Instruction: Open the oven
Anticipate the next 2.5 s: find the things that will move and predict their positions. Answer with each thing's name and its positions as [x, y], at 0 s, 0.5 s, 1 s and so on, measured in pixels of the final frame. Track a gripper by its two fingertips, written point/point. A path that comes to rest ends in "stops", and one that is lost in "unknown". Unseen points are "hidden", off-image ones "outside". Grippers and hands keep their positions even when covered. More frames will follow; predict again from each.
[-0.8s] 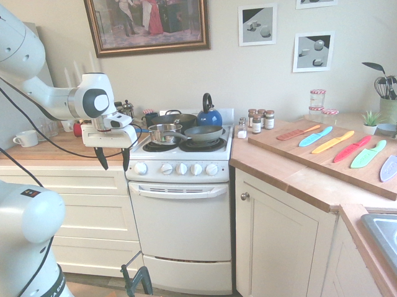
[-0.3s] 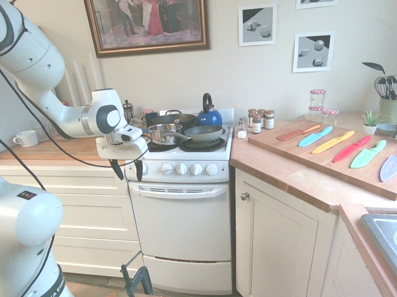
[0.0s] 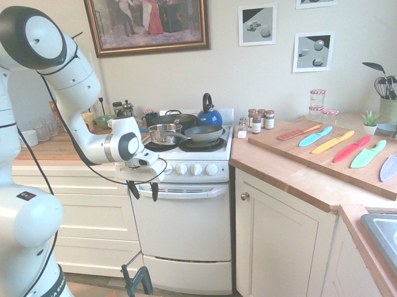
white oven door: [182, 222] [182, 222] [182, 222] [180, 225] [175, 235] [172, 242]
robot gripper: [138, 199]/[155, 202] [147, 193]/[164, 196] [154, 191]/[170, 193] [156, 207]/[173, 208] [162, 236]/[180, 238] [167, 254]/[187, 259]

